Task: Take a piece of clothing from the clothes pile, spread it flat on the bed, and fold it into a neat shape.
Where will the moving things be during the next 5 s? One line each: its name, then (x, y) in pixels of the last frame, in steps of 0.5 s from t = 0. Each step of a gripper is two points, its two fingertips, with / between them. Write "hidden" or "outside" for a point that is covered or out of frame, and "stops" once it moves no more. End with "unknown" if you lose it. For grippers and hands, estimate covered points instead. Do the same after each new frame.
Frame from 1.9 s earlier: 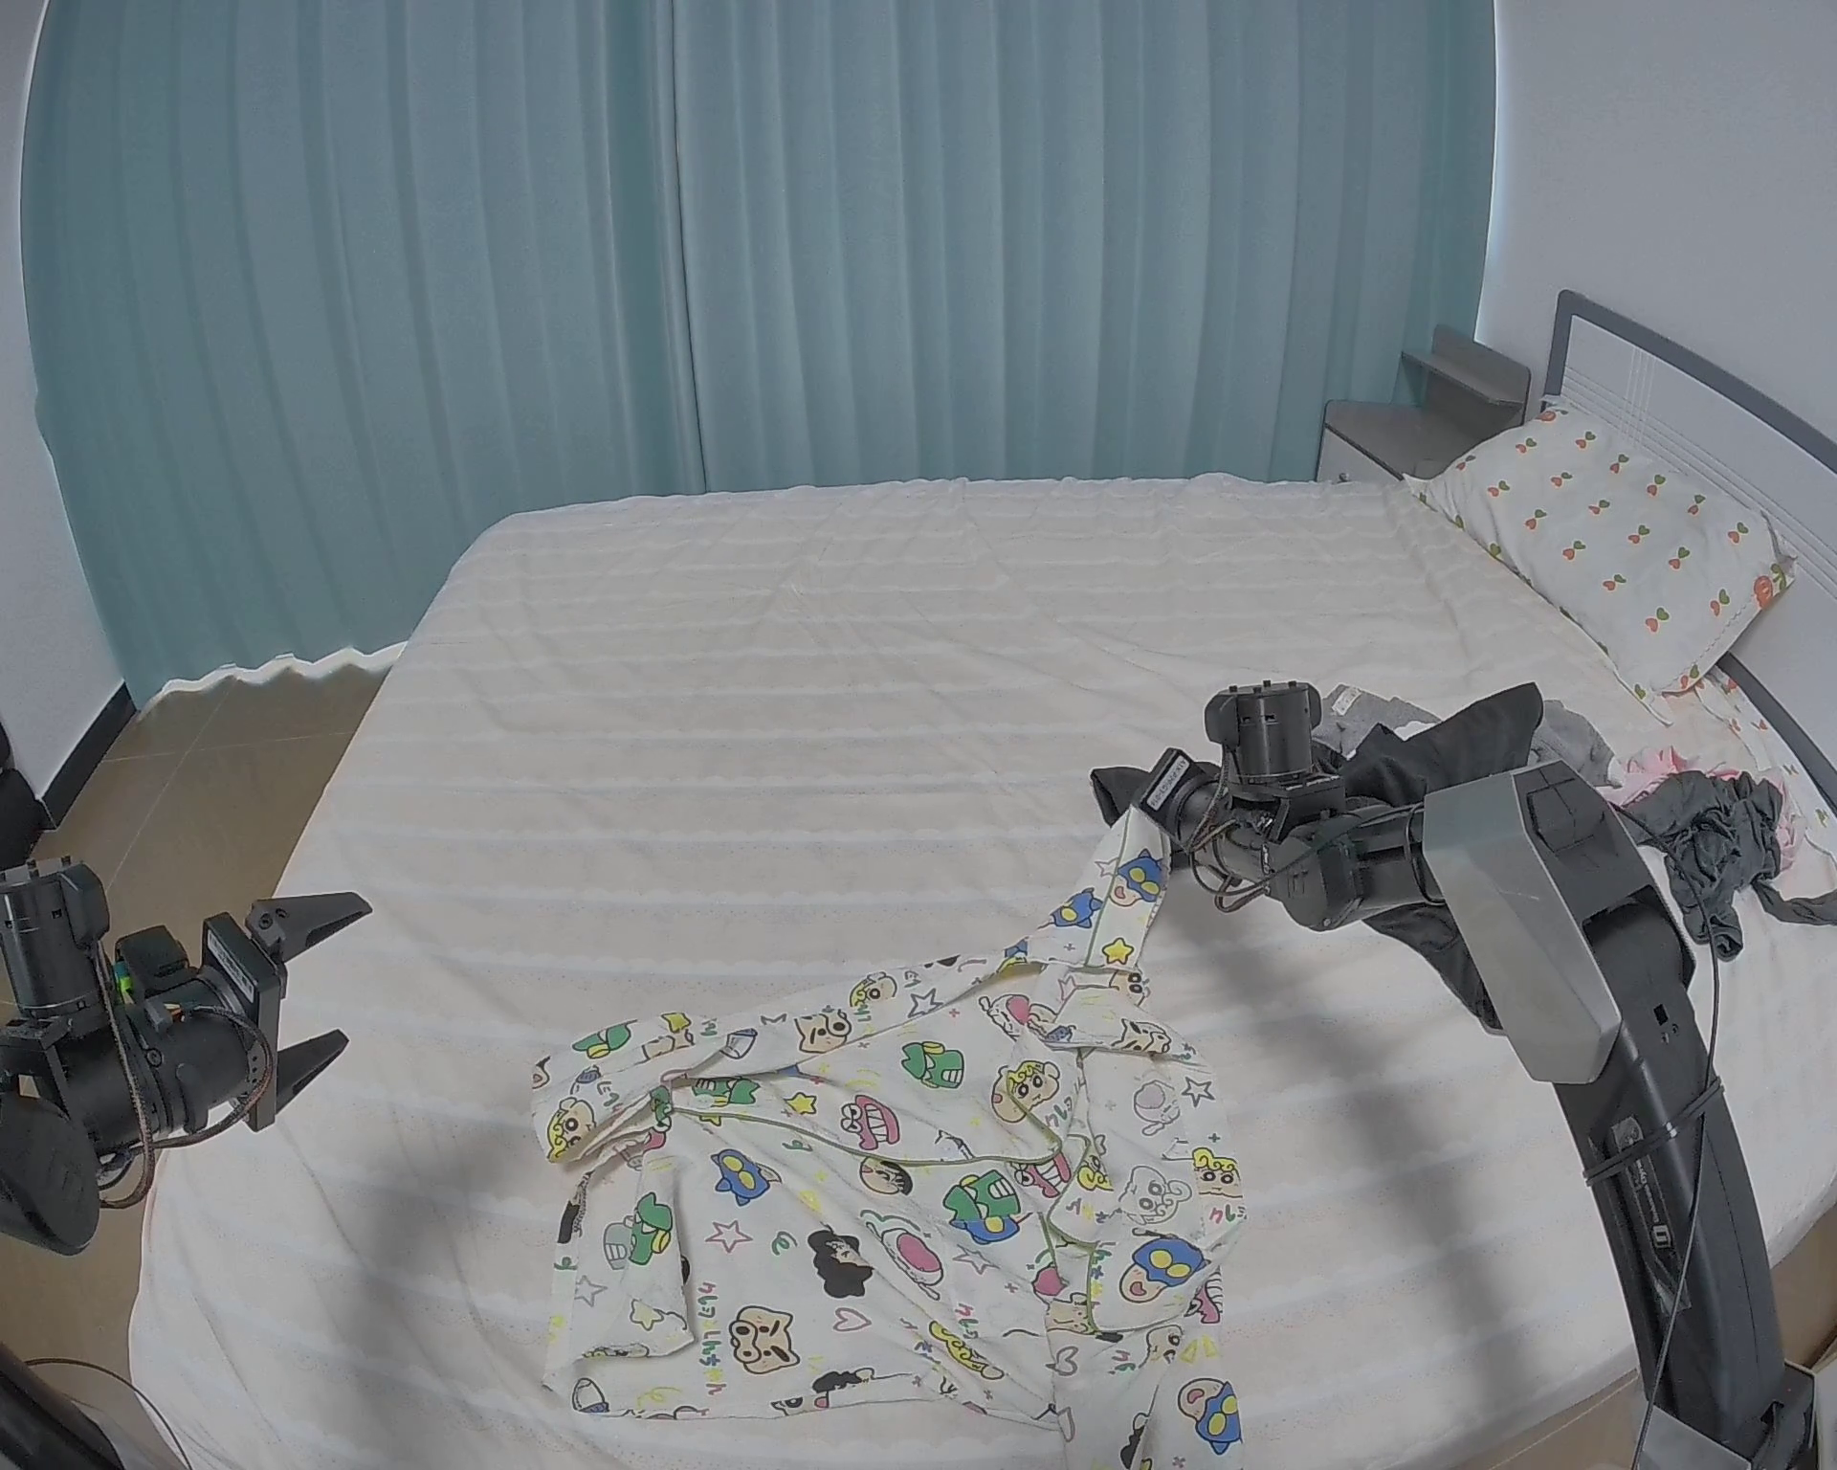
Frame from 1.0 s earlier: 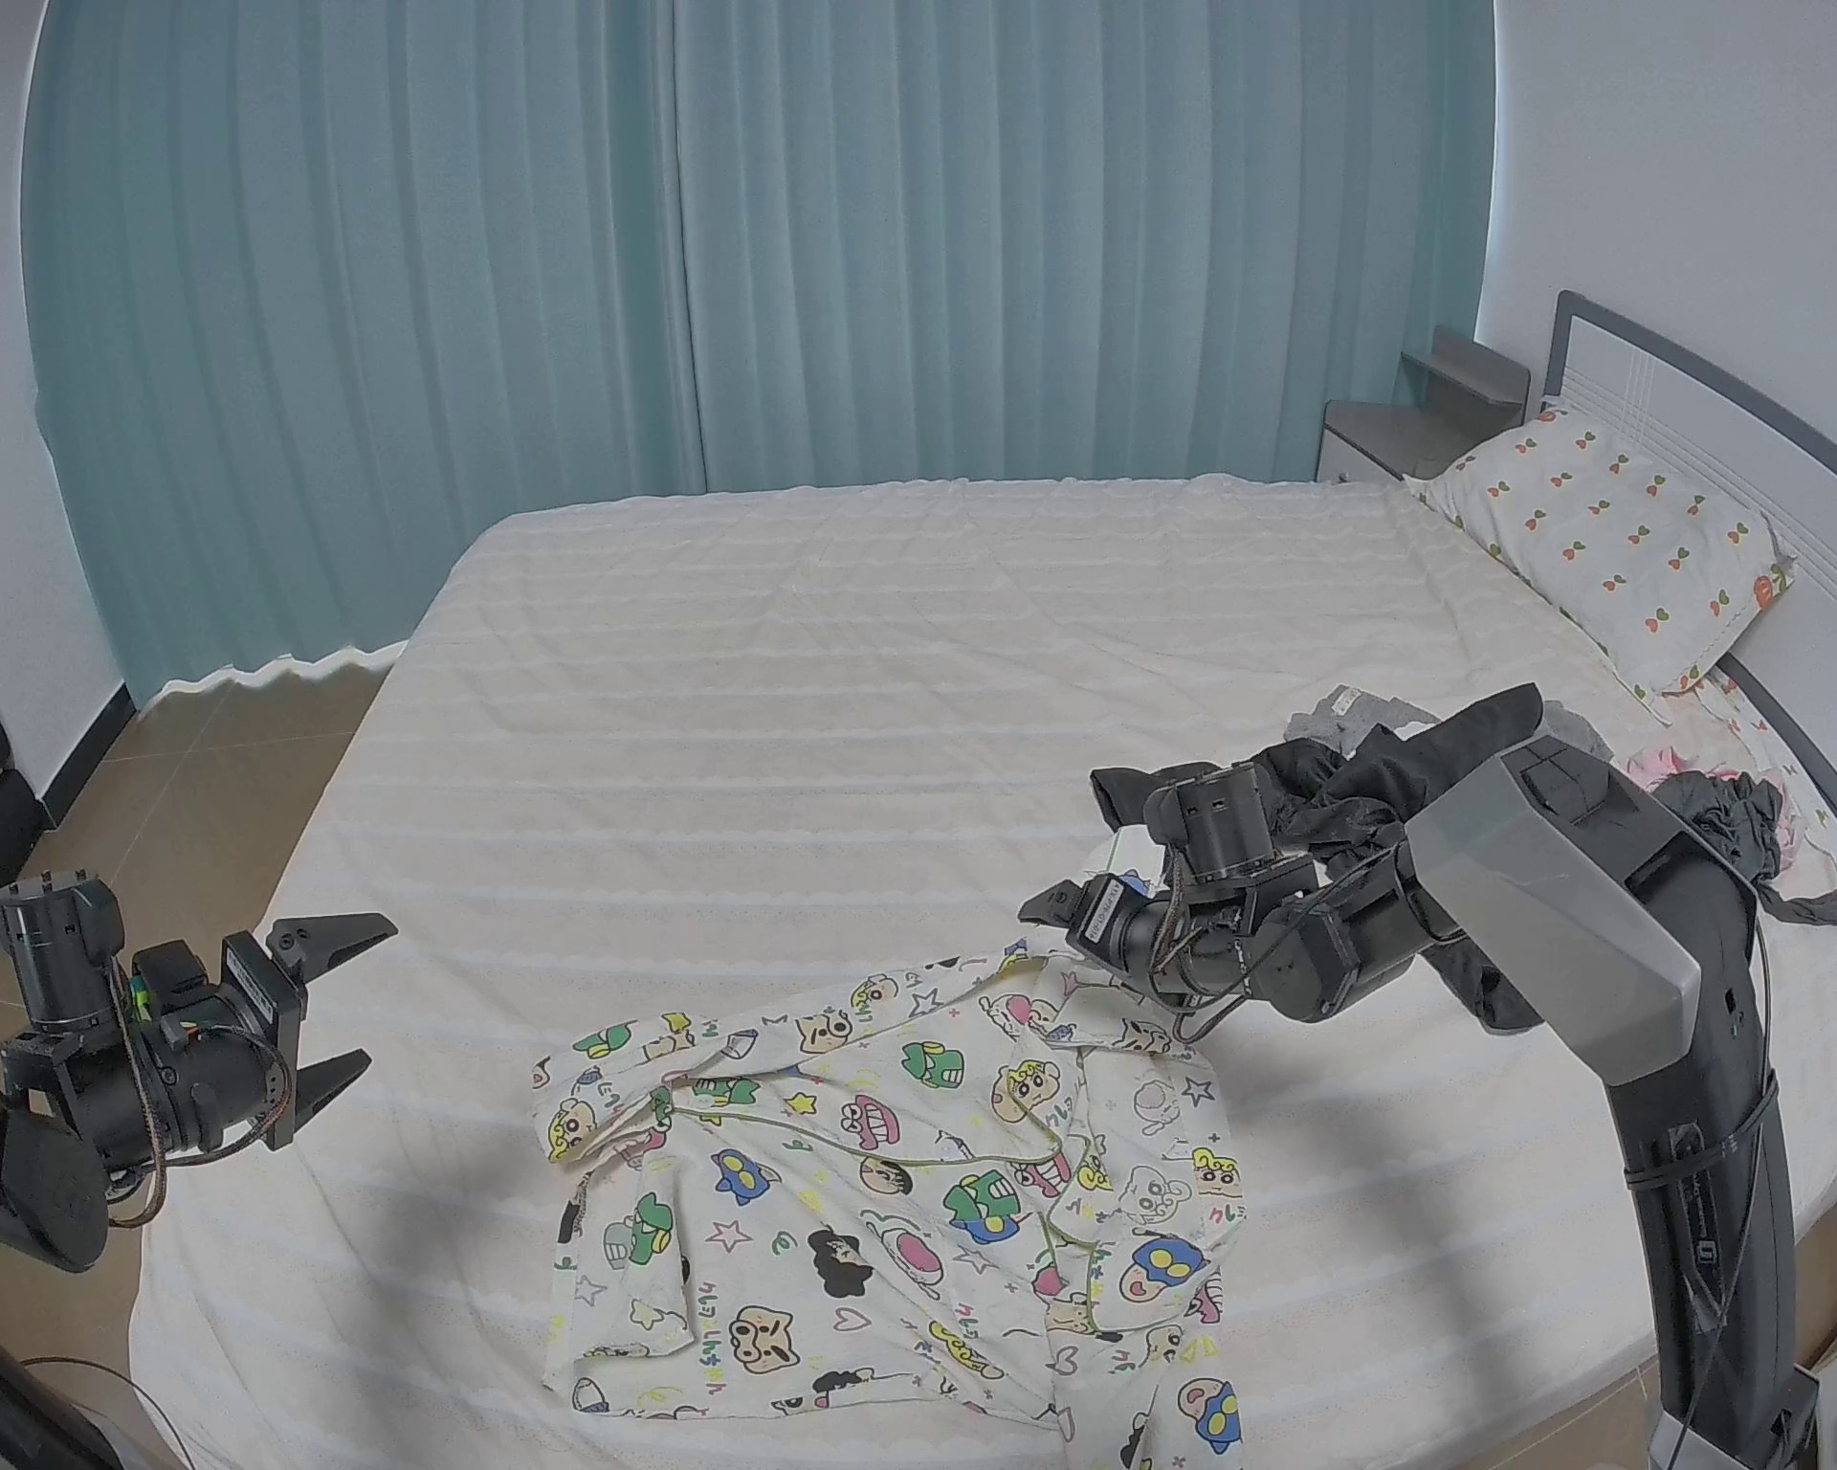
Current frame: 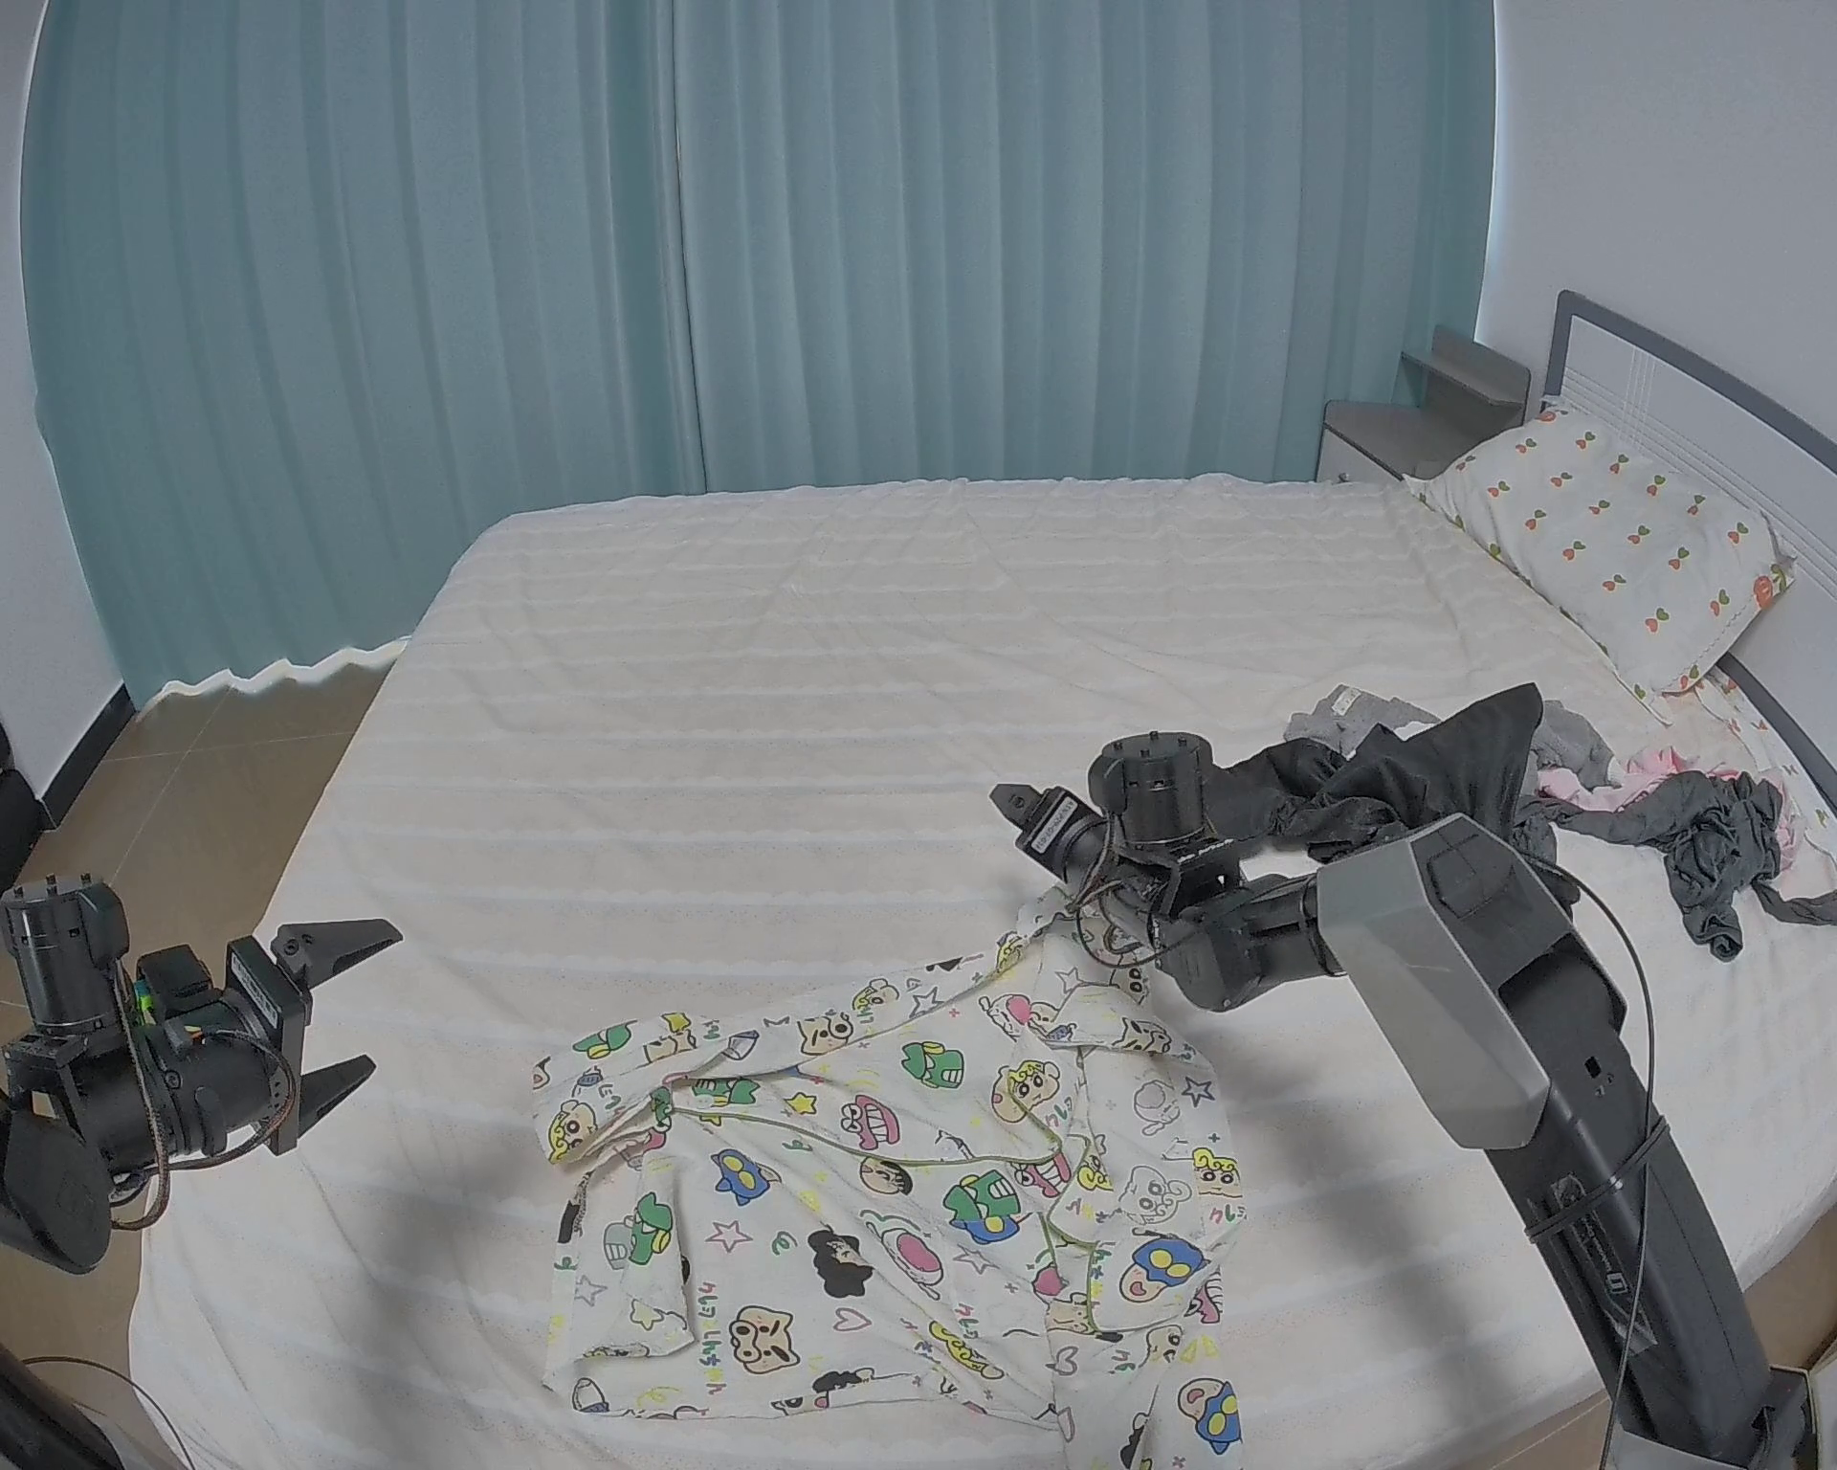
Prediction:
white cartoon-print pajama shirt: (921, 1191) (921, 1191) (921, 1191) (921, 1191) (921, 1191) (925, 1190) (951, 1187) (969, 1186) stops
robot's right gripper: (998, 794)/(1083, 860) (1023, 741)/(1111, 809) (1098, 940)/(1196, 982) (1181, 1169)/(1283, 1170) (1162, 1141)/(1249, 1143) (1199, 1125)/(1204, 1125) (1323, 1110)/(1328, 1111) (1409, 1112)/(1414, 1113) (1433, 1108)/(1437, 1109) (1325, 1044)/(1410, 1064) (1283, 1055)/(1366, 1068)

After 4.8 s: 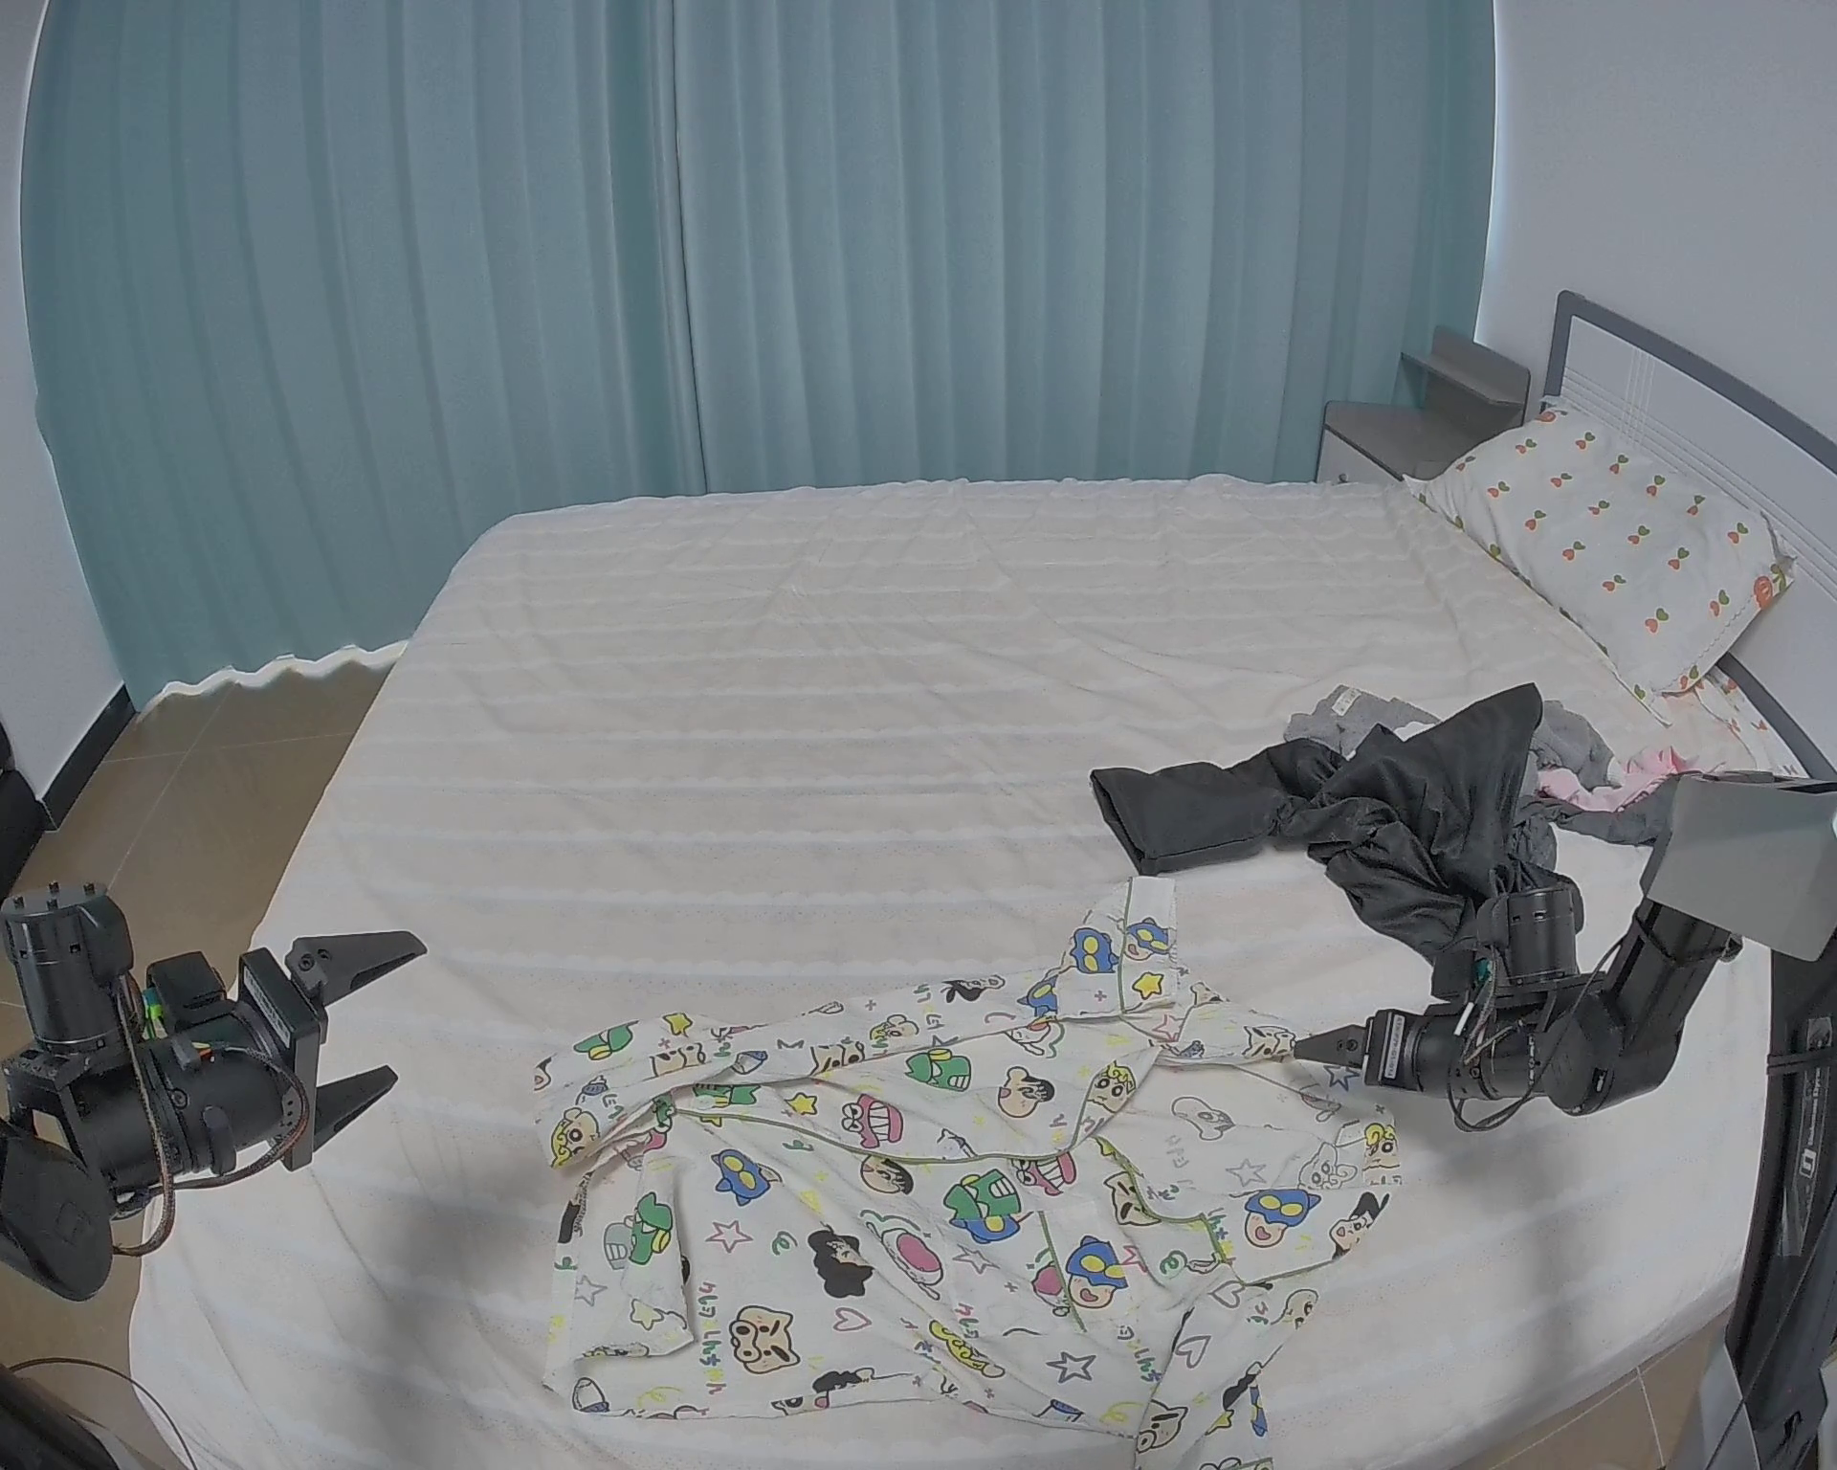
robot's left gripper: (389, 1073)/(415, 950) (391, 1076)/(416, 953) (392, 1077)/(417, 954) (393, 1078)/(418, 954) (429, 1108)/(460, 989) (523, 1174)/(587, 1074) (582, 1091)/(678, 1034) (585, 1114)/(685, 1072) (648, 1057)/(654, 1054) (602, 935)/(605, 932) (607, 853)/(611, 851)
robot's right gripper: (1295, 1051)/(1378, 1067) (1297, 1045)/(1320, 1049) (1340, 989)/(1344, 990) (1359, 940)/(1362, 941) (1334, 924)/(1409, 961) (1344, 960)/(1424, 1015) (1333, 992)/(1411, 1045) (1324, 1019)/(1403, 1068) (1324, 1023)/(1403, 1072) stops

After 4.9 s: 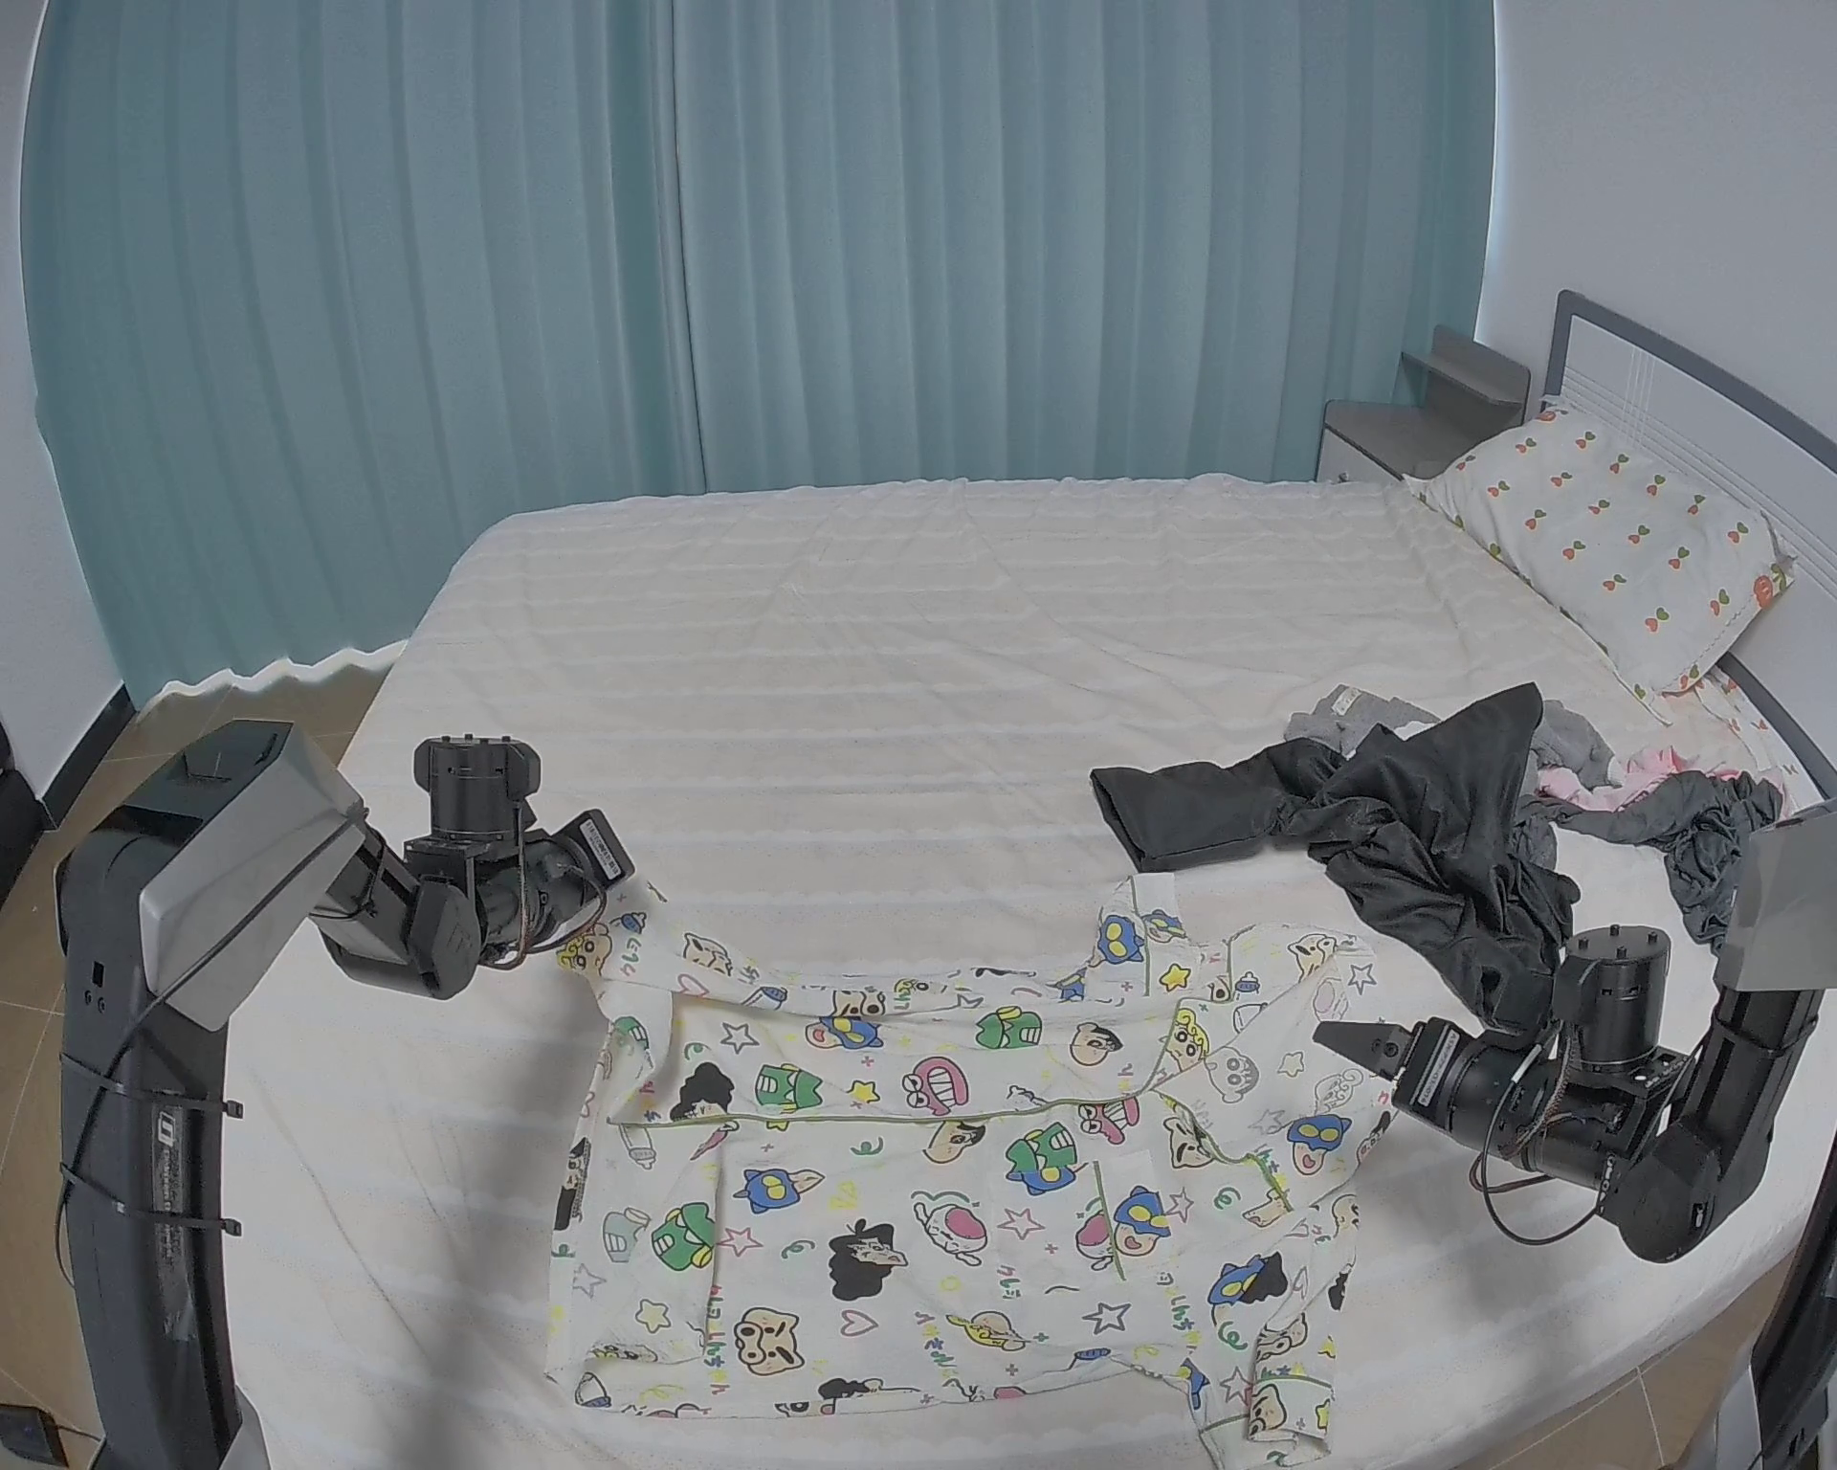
robot's left gripper: (608, 861)/(612, 858) (558, 877)/(639, 820) (551, 955)/(635, 893) (537, 1077)/(637, 1042) (589, 1053)/(696, 1027) (610, 1065)/(616, 1064) (542, 1093)/(548, 1092) (518, 1079)/(524, 1077) (510, 1188)/(622, 1156) (574, 1262)/(707, 1243) (621, 1274)/(756, 1255)

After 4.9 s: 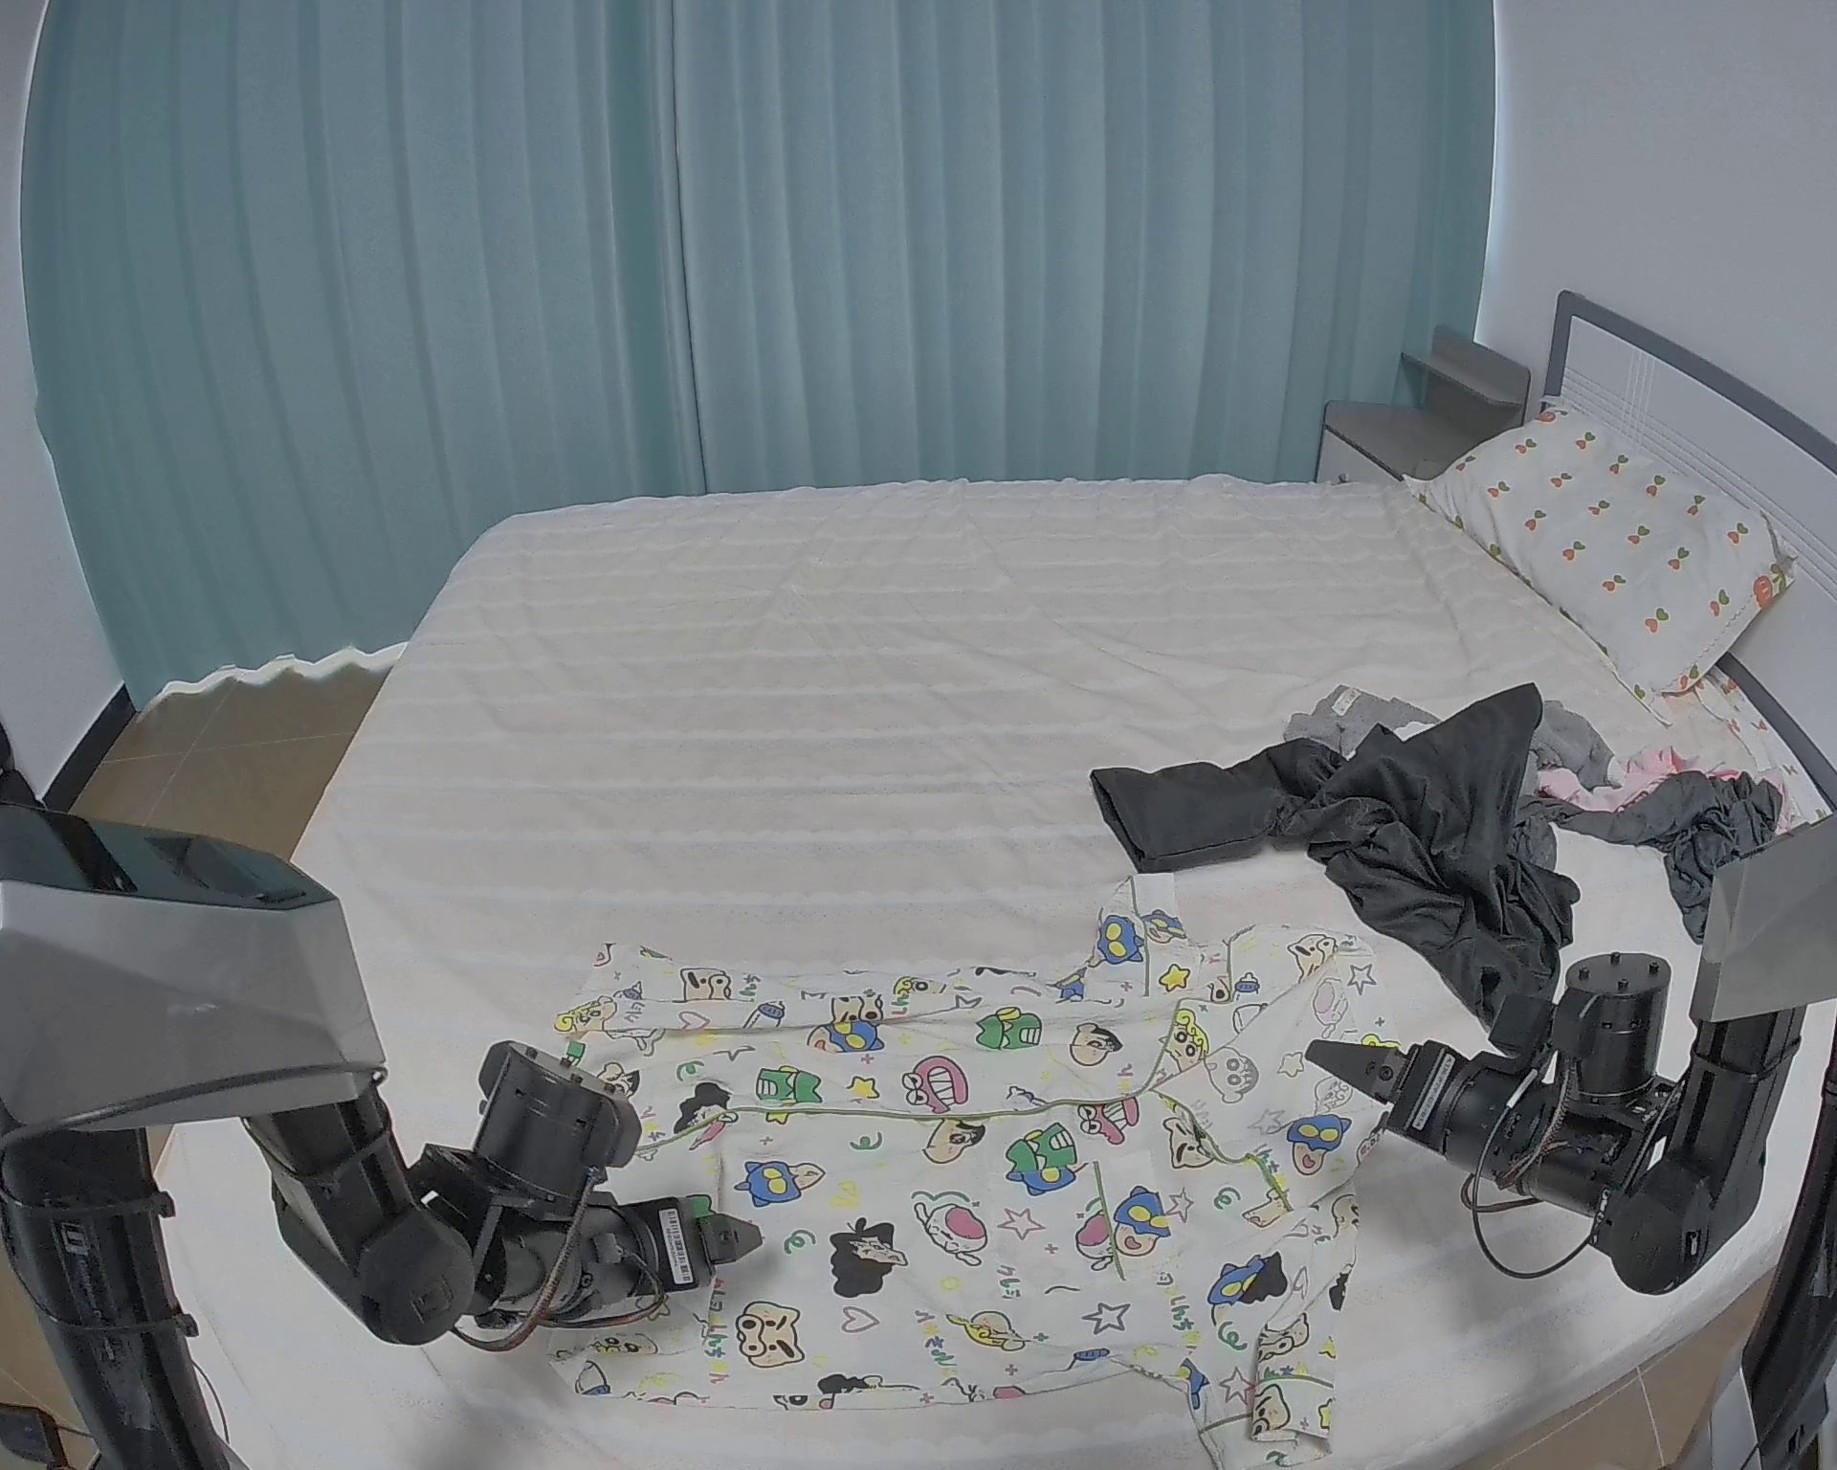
white cartoon-print pajama shirt: (967, 1163) (967, 1163) (969, 1163) (968, 1163) (966, 1163) (964, 1163) (962, 1163) (961, 1135) (963, 1073) (964, 1005) (964, 1005)
robot's left gripper: (617, 1263)/(752, 1243) (626, 1273)/(762, 1254) (692, 1247)/(704, 1244) (632, 1213)/(638, 1211) (521, 1137)/(527, 1134) (518, 1125)/(527, 1121) (485, 1171)/(582, 1111) (489, 1182)/(565, 1097) (496, 1227)/(573, 1146) stops
robot's right gripper: (1315, 1048)/(1393, 1093) (1315, 1047)/(1393, 1091) (1315, 1048)/(1393, 1093) (1314, 1048)/(1392, 1093) (1314, 1048)/(1392, 1093) (1314, 1049)/(1393, 1093) (1314, 1052)/(1393, 1096) (1312, 1048)/(1392, 1088) (1272, 1169)/(1366, 1179) (1234, 1225)/(1333, 1226) (1253, 1182)/(1307, 1187)

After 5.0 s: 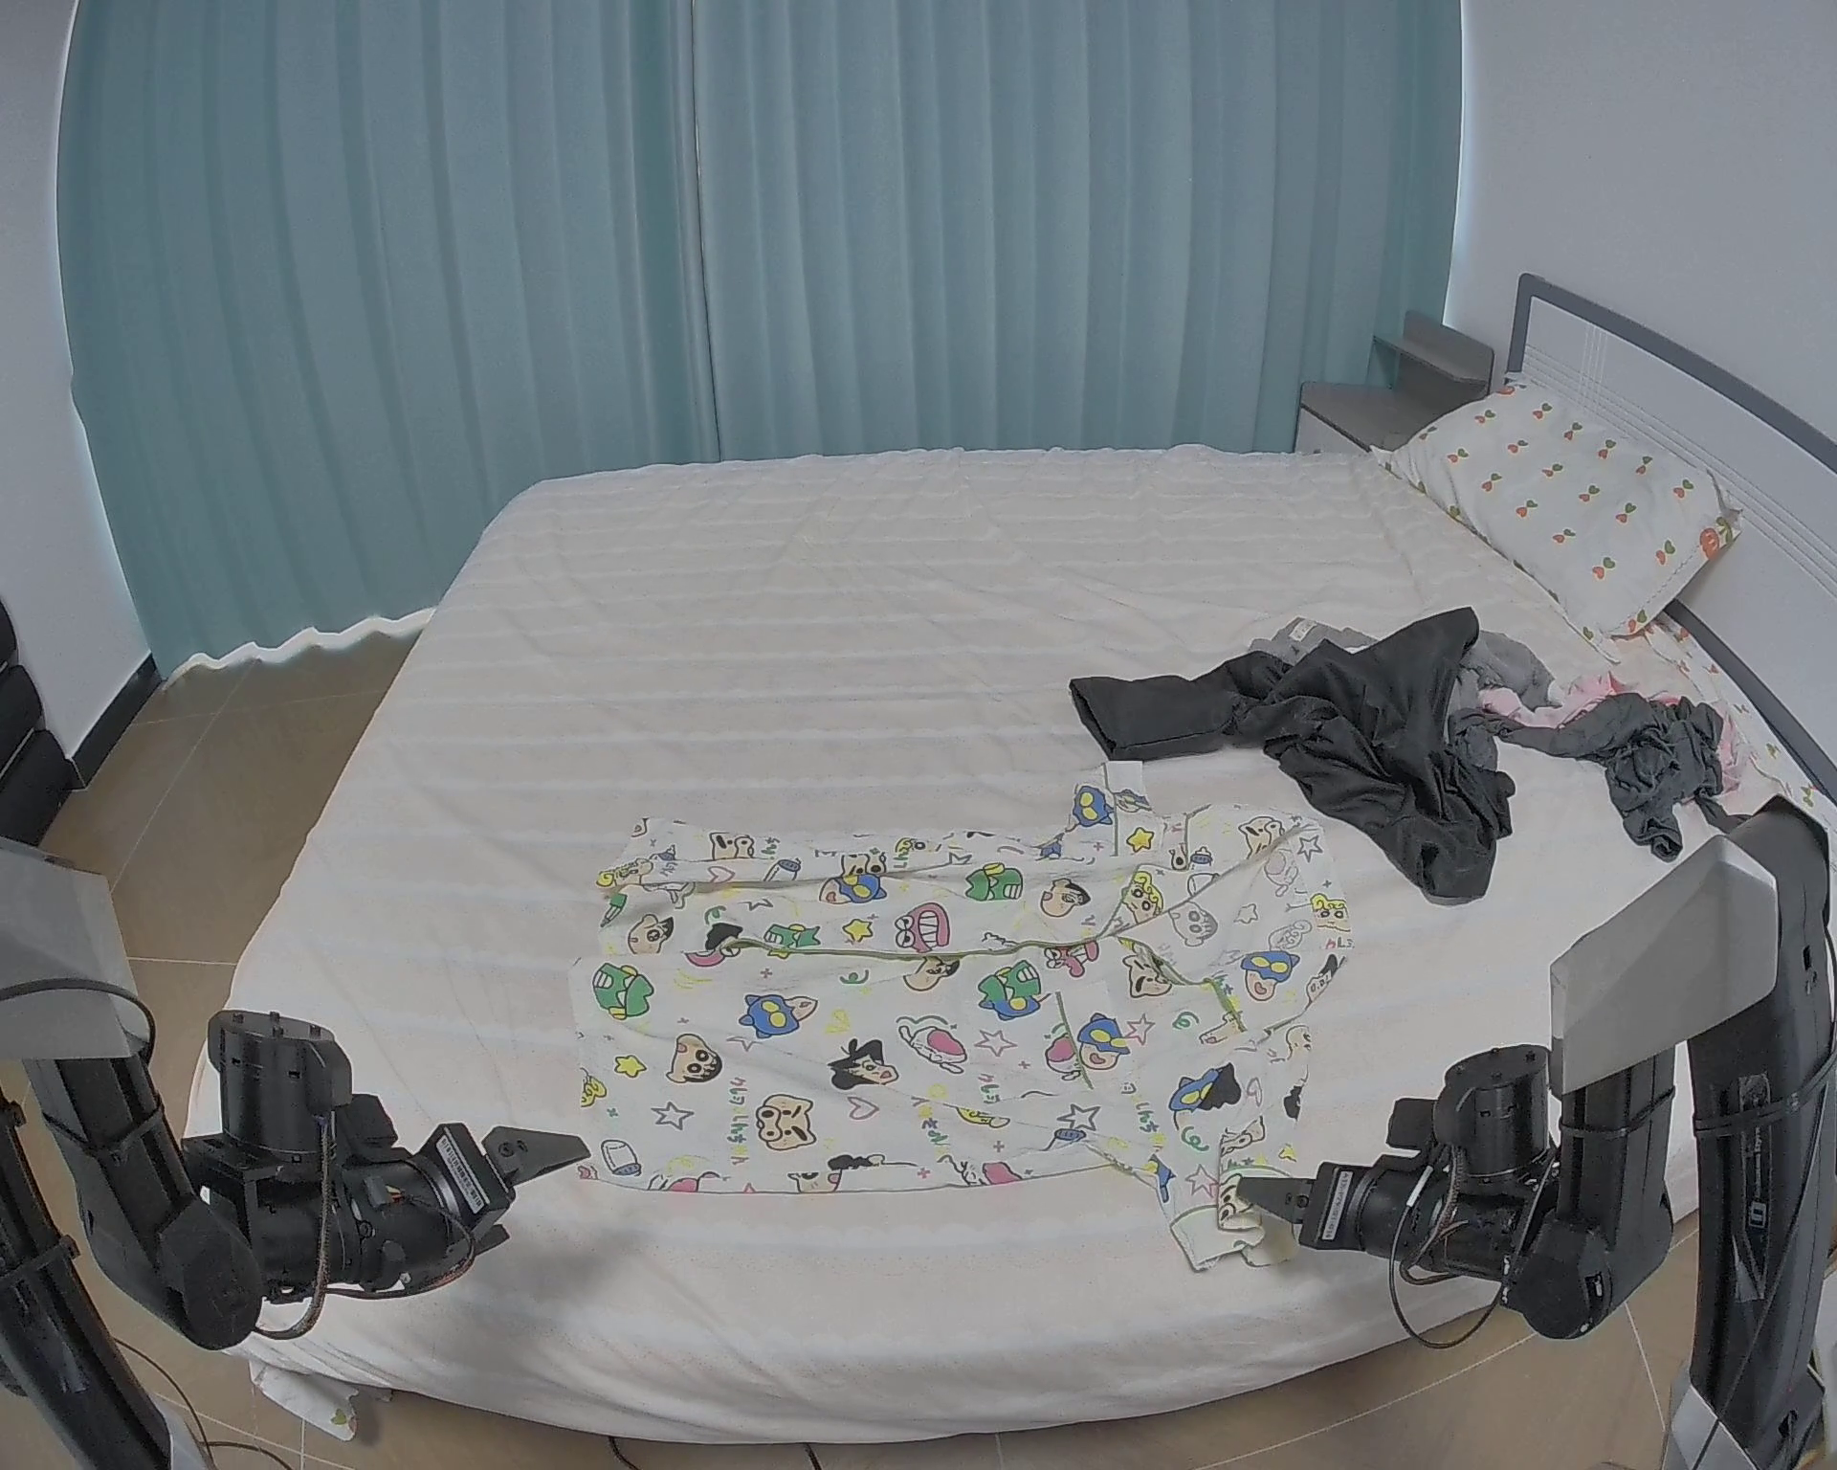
white cartoon-print pajama shirt: (964, 1005) (967, 1005) (972, 1009) (976, 1012) (979, 1014) (979, 1014) (980, 1016) (984, 1026) (987, 1039) stops
robot's left gripper: (505, 1233)/(583, 1155) (507, 1243)/(586, 1166) (509, 1257)/(593, 1188) (516, 1269)/(605, 1205) (542, 1181)/(647, 1139) (553, 1153)/(667, 1147) (611, 1163)/(616, 1163) (596, 1190)/(602, 1190) (581, 1238)/(586, 1239) (582, 1195)/(609, 1195) (564, 1175)/(678, 1181)
robot's right gripper: (1253, 1182)/(1307, 1187) (1294, 1202)/(1298, 1203) (1353, 1232)/(1358, 1232) (1364, 1261)/(1369, 1260) (1361, 1267)/(1366, 1267) (1359, 1268)/(1364, 1267) (1359, 1269)/(1364, 1268) (1373, 1309)/(1378, 1308) (1394, 1333)/(1399, 1331) stops

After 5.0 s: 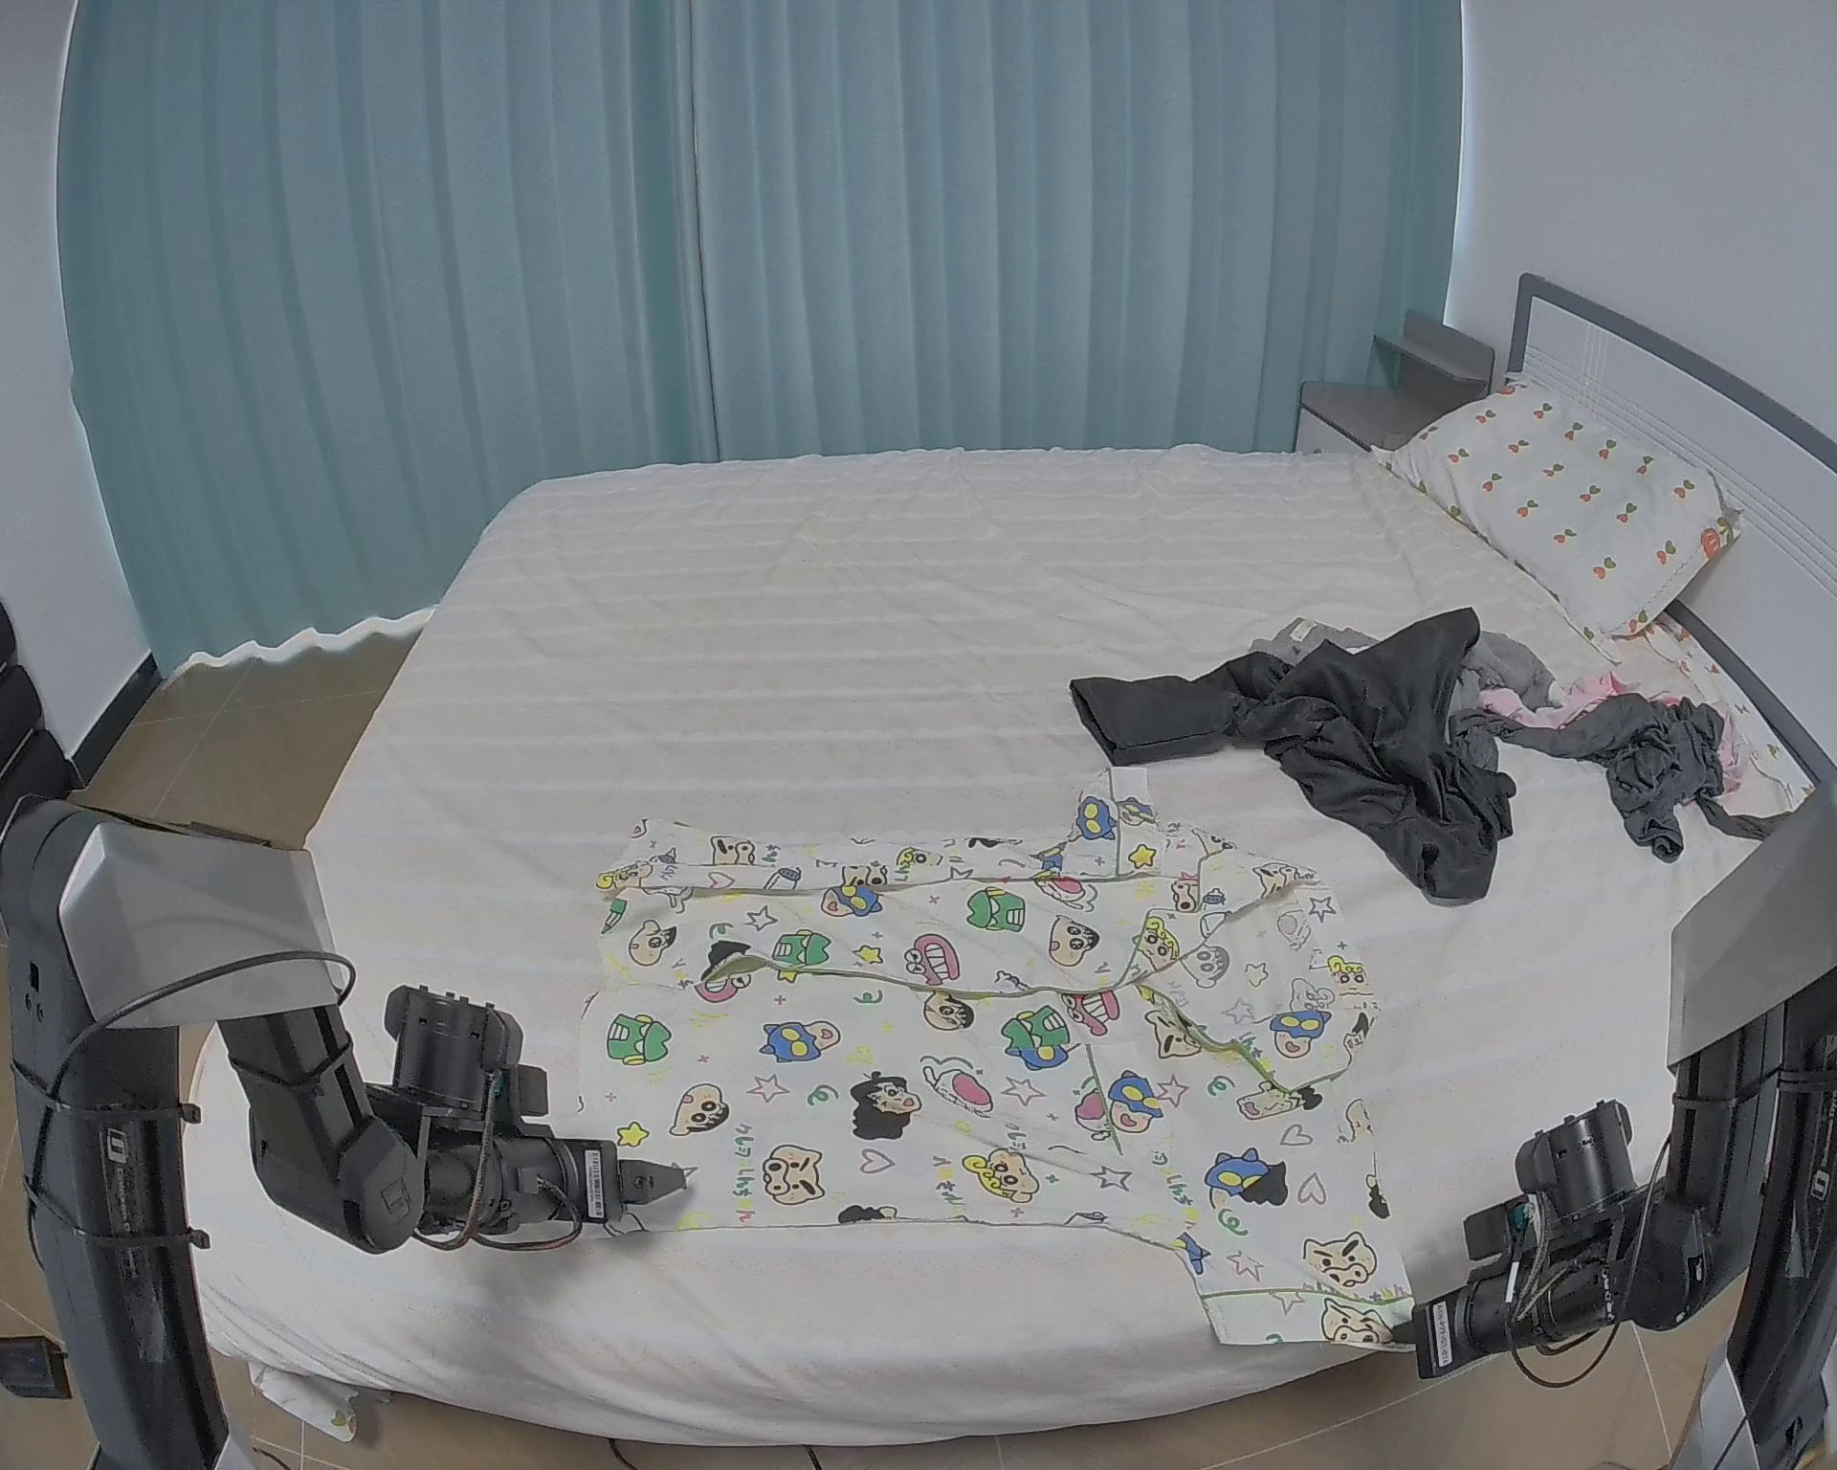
white cartoon-print pajama shirt: (990, 1042) (990, 1042) (991, 1048) (993, 1062) (986, 1090) (978, 1099) (976, 1100) (976, 1105) (976, 1134) (978, 1163) (979, 1174)
robot's left gripper: (564, 1175)/(678, 1181) (571, 1191)/(692, 1207) (626, 1203)/(630, 1203) (595, 1235)/(600, 1236) (566, 1295)/(571, 1296) (566, 1307)/(571, 1307) (564, 1279)/(631, 1272) (508, 1265)/(609, 1237) (519, 1270)/(608, 1223) (549, 1226)/(629, 1167) (554, 1230)/(634, 1171)
robot's right gripper: (1400, 1335)/(1405, 1333) (1400, 1333)/(1405, 1331) (1401, 1337)/(1406, 1335) (1414, 1363)/(1419, 1361) (1424, 1378)/(1429, 1376) (1409, 1389)/(1451, 1363) (1398, 1369)/(1505, 1303) (1406, 1280)/(1519, 1235) (1266, 944)/(1360, 1021) (1287, 925)/(1361, 1026) (1189, 857)/(1271, 951)

